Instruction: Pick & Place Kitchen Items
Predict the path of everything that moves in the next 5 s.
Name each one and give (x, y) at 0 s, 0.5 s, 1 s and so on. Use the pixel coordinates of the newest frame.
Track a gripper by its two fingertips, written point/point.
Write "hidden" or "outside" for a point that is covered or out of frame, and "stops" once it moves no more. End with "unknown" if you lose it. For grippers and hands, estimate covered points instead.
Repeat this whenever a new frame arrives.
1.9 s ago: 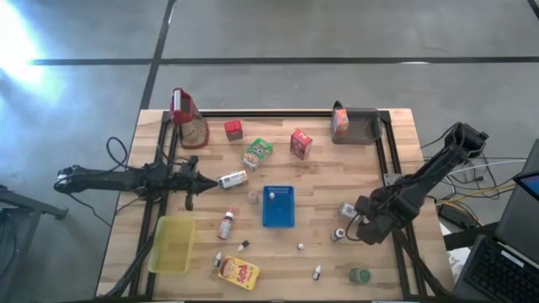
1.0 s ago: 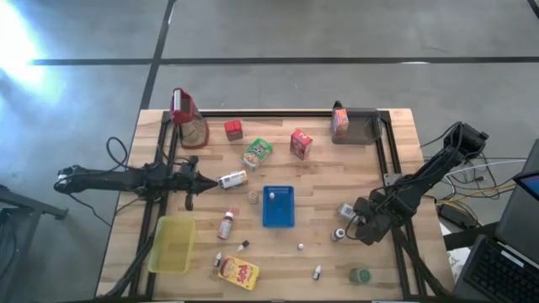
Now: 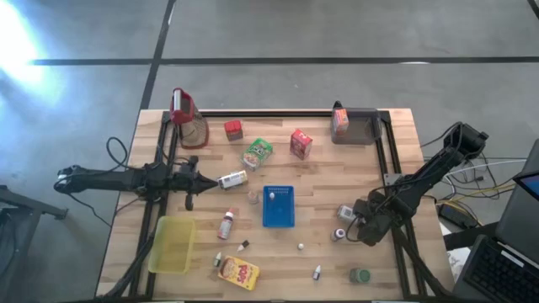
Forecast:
white pill bottle with barcode: (348, 215) (349, 213) (349, 206) (341, 193) (330, 189) (320, 186) (314, 187) (306, 192) (297, 198) (295, 199) (292, 200)
robot's left gripper: (219, 185)/(219, 185) (219, 184)/(219, 184) (219, 183)/(219, 183) (219, 177)/(219, 177) (223, 176)/(223, 176) (237, 175)/(237, 175) (262, 185)/(262, 187) (274, 194)/(273, 198) (280, 195)/(279, 198) (285, 199)/(284, 201) (285, 207)/(283, 209)
robot's right gripper: (357, 226)/(360, 216) (358, 224)/(360, 214) (358, 217)/(360, 207) (348, 199)/(350, 188) (338, 186)/(340, 175) (327, 186)/(328, 175) (320, 185)/(318, 177) (314, 185)/(312, 179) (305, 190)/(303, 185) stops

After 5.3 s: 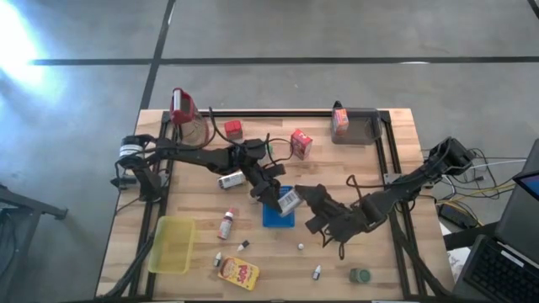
white pill bottle with barcode: (291, 201) (289, 202) (287, 202) (286, 204) (296, 199) (302, 189) (305, 181) stops
robot's left gripper: (285, 208)/(282, 211) (286, 210)/(282, 212) (284, 212)/(281, 214) (282, 215)/(277, 217) (297, 205)/(289, 215) (306, 176)/(305, 190) stops
robot's right gripper: (298, 191)/(296, 186) (295, 188)/(292, 184) (294, 188)/(292, 184) (299, 186)/(298, 177) (323, 186)/(325, 173) (322, 191)/(324, 180) (325, 188)/(328, 174) (312, 193)/(316, 172) (298, 190)/(303, 171) (298, 188)/(301, 175) (298, 188)/(301, 175)

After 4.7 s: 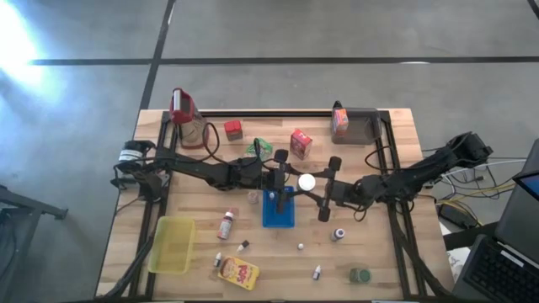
white pill bottle with barcode: (306, 183) (306, 183) (312, 185) (312, 190) (312, 191) (312, 191) (312, 193) (313, 195) (313, 195) hidden hidden
robot's left gripper: (309, 174)/(309, 188) (300, 172)/(300, 188) (295, 170)/(293, 188) (298, 172)/(295, 190) (304, 176)/(301, 194) (309, 179)/(305, 196) (311, 180)/(307, 197) (312, 185)/(308, 202) (316, 184)/(312, 201) (314, 186)/(312, 199) (302, 182)/(300, 194)
robot's right gripper: (298, 188)/(301, 175) (300, 187)/(303, 175) (309, 196)/(310, 184) (309, 198)/(310, 186) (310, 198)/(310, 186) (310, 198)/(311, 186) (310, 200)/(310, 188) (310, 202)/(310, 190) stops

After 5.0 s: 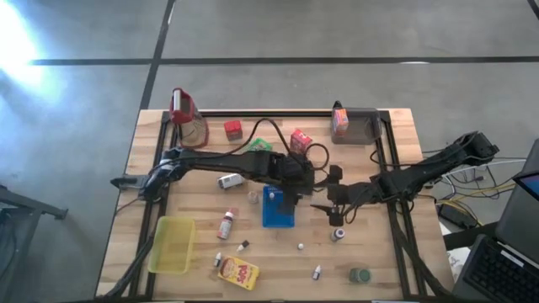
robot's left gripper: (302, 182)/(300, 194) (263, 175)/(263, 187) (224, 194)/(227, 207) (198, 215)/(201, 228) (176, 238)/(177, 252) (174, 247)/(174, 260) (174, 251)/(173, 264) (178, 254)/(177, 267) stops
robot's right gripper: (310, 205)/(311, 187) (311, 205)/(312, 186) (319, 179)/(325, 160) (332, 158)/(340, 142) stops

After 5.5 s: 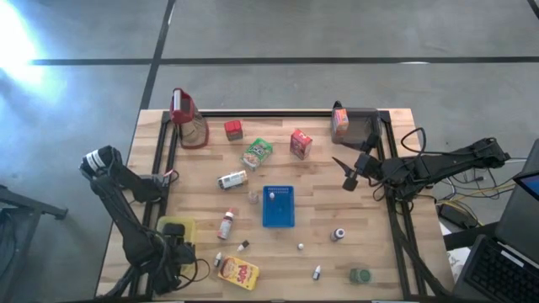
white pill bottle with barcode: hidden hidden hidden (181, 249) (181, 249) (180, 253) (179, 258) stops
robot's left gripper: (183, 251)/(181, 267) (181, 254)/(179, 271) (186, 236)/(186, 253) (206, 219)/(210, 235) (186, 207)/(189, 222) (182, 219)/(184, 234) (182, 229)/(183, 245) (179, 225)/(181, 240) (190, 213)/(192, 228) (218, 184)/(221, 198) (231, 188)/(232, 203)

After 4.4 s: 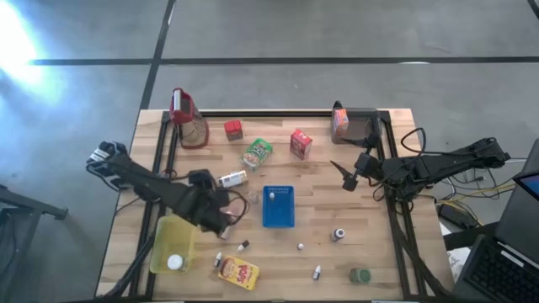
robot's left gripper: (213, 189)/(216, 204) (230, 177)/(233, 192) (238, 216)/(236, 232) (231, 230)/(228, 247) (231, 245)/(228, 261) (236, 255)/(232, 272) (234, 257)/(230, 274) (232, 253)/(226, 274) (230, 252)/(225, 276) stops

